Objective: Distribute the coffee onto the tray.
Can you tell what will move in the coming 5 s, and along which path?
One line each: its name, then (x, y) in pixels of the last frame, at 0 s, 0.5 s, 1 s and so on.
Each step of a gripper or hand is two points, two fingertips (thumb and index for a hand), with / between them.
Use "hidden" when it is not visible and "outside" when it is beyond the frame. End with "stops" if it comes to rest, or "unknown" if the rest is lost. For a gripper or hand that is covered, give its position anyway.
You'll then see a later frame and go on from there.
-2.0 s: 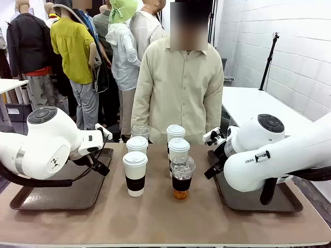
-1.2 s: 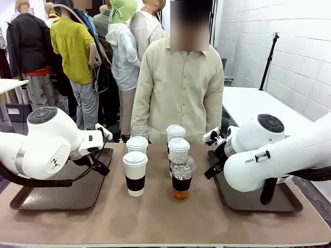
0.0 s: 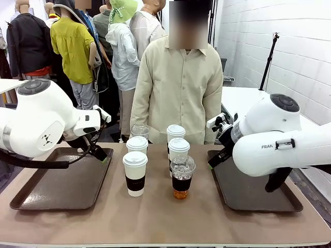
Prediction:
white paper cup with black sleeve: (178, 158) (178, 158) (178, 158) (178, 158) (178, 158) (178, 158) (178, 158) (178, 158) (179, 157) (184, 141) (181, 110)
hand on the right: outside outside outside outside outside outside (206, 141)/(210, 143) (194, 134)/(200, 138) (185, 147)/(186, 156) (186, 133)/(187, 142) (184, 102)/(181, 111)
robot's left gripper: (107, 163)/(91, 151) (106, 160)/(89, 148) (106, 157)/(92, 145) (101, 147)/(88, 135) (104, 137)/(91, 126) stops
robot's right gripper: (226, 156)/(210, 166) (228, 151)/(212, 161) (230, 148)/(216, 159) (234, 137)/(221, 147) (236, 132)/(223, 141) stops

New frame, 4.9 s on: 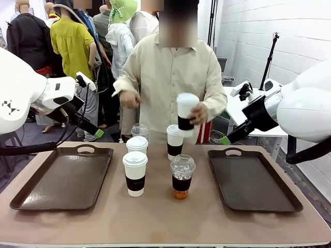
white paper cup with black sleeve: (187, 115) (158, 92) (149, 97) (102, 120) (57, 148) (42, 166) (35, 173) stops
hand on the left: (141, 101)/(137, 106) (157, 70)/(155, 80) (151, 81)/(146, 89) (106, 103)/(96, 107) (64, 128)/(39, 133) (53, 144)/(25, 146) (49, 157)/(22, 148) outside outside outside outside
hand on the right: (190, 106)/(188, 117) (162, 84)/(156, 88) (159, 90)/(157, 92) (182, 124)/(184, 126) (197, 145)/(201, 147) outside outside outside outside outside outside
robot's right gripper: (236, 131)/(223, 141) (236, 135)/(226, 147) (231, 140)/(228, 156) (221, 149)/(221, 166) (221, 150)/(220, 166) (220, 150)/(220, 166) (210, 154)/(212, 167) (207, 156)/(208, 169) (204, 163)/(206, 177) (200, 166)/(202, 180) (195, 166)/(197, 179)

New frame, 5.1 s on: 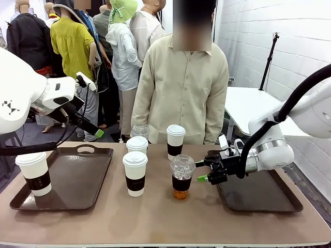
white paper cup with black sleeve: (175, 142) (175, 142) (175, 142) (175, 142) (175, 142) (177, 131) (168, 121) (155, 113) (139, 107) (104, 115) (71, 128)
clear plastic iced coffee cup: (182, 176) (182, 176) (182, 176) (182, 176) (182, 176) (182, 176) (185, 172) (189, 167) (195, 163) (212, 163) (226, 164)
hand on the left: outside outside outside outside outside (144, 127)/(140, 133) (145, 115)/(139, 122) (146, 100)/(139, 108) (141, 90)/(132, 98) (110, 97)/(99, 102) (79, 109)/(63, 113)
hand on the right: outside outside (196, 142)/(200, 144) (185, 132)/(191, 140) (179, 134)/(181, 141) (180, 124)/(181, 130) (180, 121)/(181, 127) (179, 120)/(181, 126) (181, 122)/(184, 128) (192, 134)/(195, 138) (201, 143)/(205, 146)
robot's right gripper: (195, 166)/(197, 179) (195, 166)/(197, 179) (192, 170)/(194, 183) (188, 171)/(191, 184) (183, 172)/(186, 185) (176, 173)/(180, 186) (175, 175)/(178, 185) (175, 176)/(177, 183) (192, 161)/(194, 169) (217, 161)/(218, 169) (219, 164)/(220, 172)

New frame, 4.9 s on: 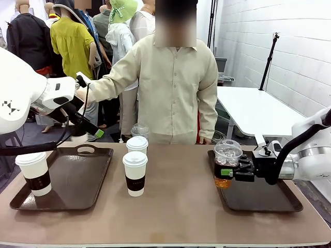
white paper cup with black sleeve: (77, 121) (54, 148) (51, 154) stops
clear plastic iced coffee cup: (226, 163) (229, 167) (240, 178) (245, 176) stops
hand on the left: (84, 102)/(72, 105) (62, 131)/(36, 136) (59, 138)/(31, 139) (96, 133)/(83, 128) outside outside outside outside outside outside outside
hand on the right: (201, 143)/(204, 146) (201, 144)/(205, 147) (200, 144)/(204, 147) outside outside outside outside outside outside (173, 133)/(176, 141) (154, 143)/(151, 152)
robot's right gripper: (219, 164)/(221, 172) (222, 167)/(223, 175) (235, 179)/(236, 188) (239, 177)/(240, 186) (239, 177)/(241, 187) (241, 177)/(244, 190) (246, 177)/(249, 191) (255, 180)/(257, 193) stops

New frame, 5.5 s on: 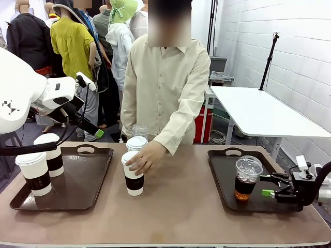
white paper cup with black sleeve: (134, 173) (149, 148) (163, 123) (158, 109) (144, 108) (103, 118) (68, 138) (63, 142) stops
hand on the left: outside outside (165, 89)/(161, 98) (164, 93)/(158, 101) (149, 93)/(139, 102) (112, 103)/(95, 103) (77, 125)/(53, 125) (96, 124)/(82, 117) outside outside outside
hand on the right: (136, 153)/(126, 164) (151, 130)/(143, 139) (166, 107)/(161, 115) (166, 95)/(160, 101) (162, 99)/(158, 106) (173, 115)/(174, 121) (196, 139)/(199, 142) outside outside outside outside
robot's right gripper: (259, 180)/(261, 192) (271, 169)/(273, 181) (269, 152)/(271, 162) (258, 141)/(262, 151) (244, 140)/(249, 149) (235, 135)/(238, 144) (232, 136)/(235, 145) (232, 135)/(235, 144) (225, 138)/(228, 147) (213, 137)/(215, 145) (202, 138)/(205, 146)

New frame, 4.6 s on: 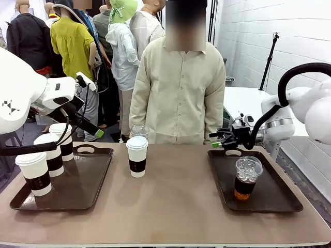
white paper cup with black sleeve: (137, 156) (137, 156) (137, 156) (137, 156) (137, 156) (137, 156) (137, 156) (134, 139) (129, 117) (122, 103) (99, 130)
hand on the left: outside outside outside outside outside outside outside outside (121, 94)/(110, 105) (122, 87)/(111, 100) (109, 120)/(86, 116)
hand on the right: outside outside (200, 143)/(203, 146) (191, 119)/(194, 123) (167, 113)/(170, 118) (142, 127)/(142, 134) (135, 138)/(130, 145) (130, 120)/(124, 126) (126, 96)/(118, 100) (117, 84)/(110, 84) (169, 104)/(170, 110)
robot's right gripper: (210, 137)/(213, 145) (201, 138)/(204, 147) (199, 140)/(202, 148) (198, 140)/(201, 148) (188, 143)/(191, 151) (179, 140)/(181, 148) (177, 140)/(179, 147) (194, 140)/(195, 147) stops

